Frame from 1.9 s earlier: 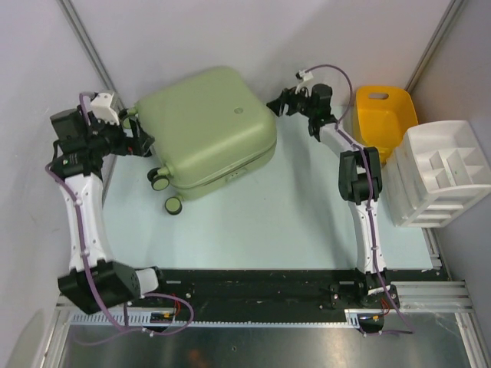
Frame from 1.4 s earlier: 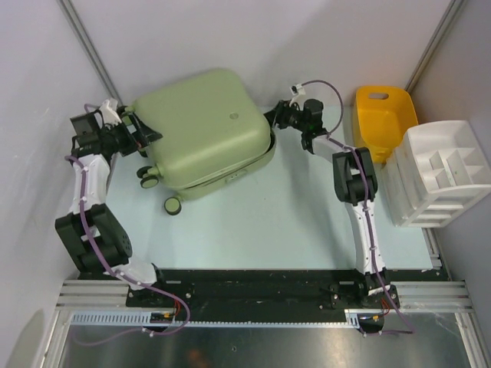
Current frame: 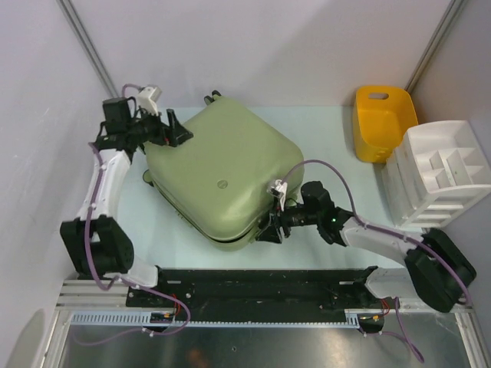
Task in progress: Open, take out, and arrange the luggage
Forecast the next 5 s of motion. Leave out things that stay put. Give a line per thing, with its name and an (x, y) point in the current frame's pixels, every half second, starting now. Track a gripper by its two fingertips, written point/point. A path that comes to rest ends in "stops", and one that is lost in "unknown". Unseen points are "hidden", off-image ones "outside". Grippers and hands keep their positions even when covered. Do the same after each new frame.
green hard-shell suitcase: (223, 170) (223, 170) (223, 170) (223, 170) (223, 170) (223, 168) (223, 166) (223, 166) (223, 166) (223, 166) (219, 160)
robot's left gripper: (173, 130)/(191, 133) (159, 168)/(176, 166) (162, 174)/(177, 171) (162, 174)/(177, 171) (161, 173)/(177, 171) (190, 174)/(208, 186) (241, 208)/(250, 232) (283, 226)/(293, 251) (275, 213)/(286, 234) (276, 213)/(282, 224) (256, 217)/(262, 231)
robot's right gripper: (255, 238)/(258, 227) (282, 220)/(292, 207) (272, 232)/(279, 218) (260, 233)/(265, 221) (260, 224)/(260, 224) (274, 209)/(274, 209) (280, 200)/(280, 200) (279, 200)/(279, 200) (278, 200)/(278, 200) (284, 196)/(284, 196) (290, 189)/(290, 189)

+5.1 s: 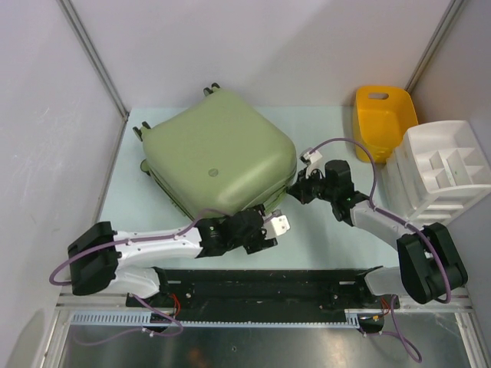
green hard-shell suitcase: (217, 157) (217, 157) (215, 154) (209, 162) (208, 164) (204, 163) (202, 162) (202, 162) (202, 162) (202, 165) (197, 170)
robot's left gripper: (254, 217)/(262, 237) (266, 209)/(273, 227) (258, 217)/(258, 217) (224, 232)/(224, 232) (220, 235)/(220, 235) (220, 228)/(219, 232) (243, 172)/(251, 203) (165, 71)/(191, 77) (139, 81)/(161, 81) (141, 92)/(160, 100) (126, 113)/(141, 121)
robot's right gripper: (287, 190)/(287, 190) (286, 190)/(286, 190) (285, 192)/(285, 192) (282, 197)/(282, 197) (277, 182)/(277, 182) (268, 173)/(268, 173) (284, 156)/(297, 146) (274, 187)/(288, 178) (255, 220)/(266, 207) (249, 228)/(260, 213) (261, 197)/(275, 187)

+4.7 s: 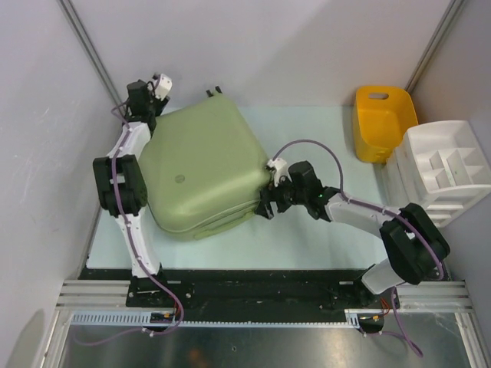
green hard-shell suitcase: (202, 166) (193, 168) (186, 156) (186, 156) (186, 153) (184, 144) (182, 143) stops
robot's left gripper: (138, 98)/(154, 107) (120, 112)/(139, 117) (139, 118)/(165, 122) (121, 175)/(147, 174) (146, 198)/(161, 191) (145, 178)/(162, 178) (158, 190)/(166, 211) (165, 193)/(165, 216) (164, 187)/(163, 210) (166, 191)/(165, 213) (167, 186)/(170, 211)
robot's right gripper: (255, 210)/(270, 199) (257, 164)/(271, 156) (262, 127)/(279, 117) (252, 182)/(264, 166) (238, 218)/(244, 203) (235, 191)/(246, 180) (235, 188)/(246, 174) (242, 183)/(253, 171) stops

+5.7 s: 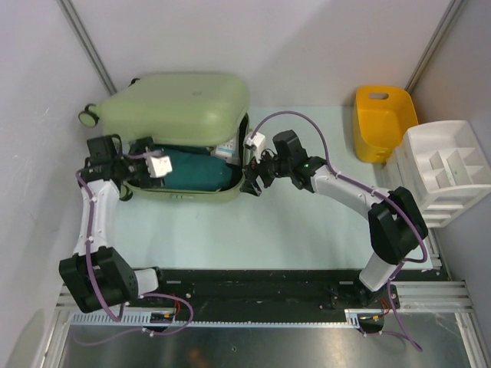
green hard-shell suitcase: (177, 136) (177, 116) (178, 109) (179, 106) stops
yellow plastic bin: (384, 123) (384, 123) (384, 123) (384, 123) (384, 123) (384, 123) (384, 123) (384, 123) (384, 123) (335, 131) (305, 152)
robot's left gripper: (156, 145)/(164, 172) (148, 73)/(164, 99) (147, 53)/(167, 76) (146, 50)/(167, 72) (139, 44)/(161, 64) (140, 45)/(163, 65) (136, 79)/(164, 97) (146, 130)/(174, 144) (154, 152)/(180, 164) (153, 154)/(179, 164) (154, 158)/(180, 168)
robot's right gripper: (240, 190)/(250, 174) (236, 193)/(245, 174) (202, 194)/(205, 168) (195, 212)/(195, 193) (205, 204)/(205, 204) (205, 206)/(205, 202) (206, 194)/(210, 168) (316, 116)/(338, 107) (346, 129)/(365, 125) (333, 134)/(333, 134) (314, 173)/(314, 173)

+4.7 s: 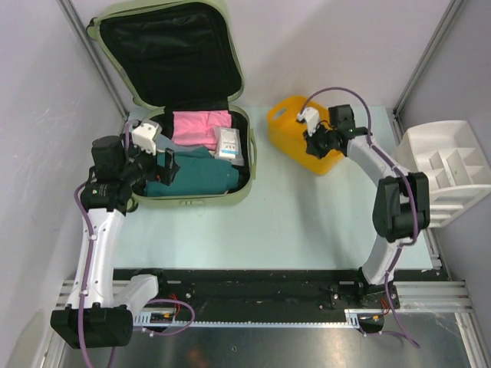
yellow plastic bin: (310, 135) (309, 160) (311, 167) stops
teal garment: (191, 174) (191, 174) (191, 174) (191, 174) (191, 174) (191, 174) (192, 174) (198, 177) (200, 179) (198, 177) (194, 174)
robot's left gripper: (154, 155)/(179, 165) (155, 162)/(180, 172) (156, 167)/(180, 178) (146, 165)/(166, 167) (149, 166)/(167, 170) (153, 156)/(170, 159) (169, 165)/(173, 167) (182, 187)/(182, 187) (181, 191)/(181, 191) (179, 189)/(180, 190) (168, 179)/(174, 190)
robot's right gripper: (309, 151)/(309, 151) (324, 187)/(324, 187) (327, 194)/(327, 169) (283, 169)/(296, 144) (235, 175)/(247, 159) (224, 162)/(235, 145) (221, 164)/(228, 142) (206, 172)/(204, 145) (202, 191)/(192, 164) (210, 190)/(202, 167) (211, 183)/(211, 183)

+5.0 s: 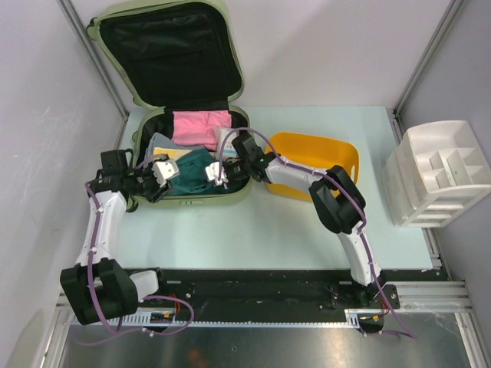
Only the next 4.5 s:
teal garment: (194, 174) (195, 175) (196, 175) (196, 176) (196, 175) (195, 174) (197, 163) (205, 146) (209, 133) (207, 113)
robot's left gripper: (168, 179)/(174, 190) (173, 180)/(173, 180) (171, 178)/(171, 178) (170, 177)/(170, 177) (170, 175)/(170, 175) (171, 176)/(171, 176) (167, 156)/(167, 156) (180, 130)/(180, 130) (177, 116)/(177, 116) (171, 101)/(171, 101)
robot's right gripper: (211, 184)/(211, 184) (207, 182)/(204, 157) (187, 186)/(181, 158) (175, 183)/(169, 155) (194, 183)/(190, 164) (205, 175)/(205, 175) (204, 150)/(204, 150) (225, 122)/(225, 122) (224, 106)/(224, 106) (219, 88)/(219, 88)

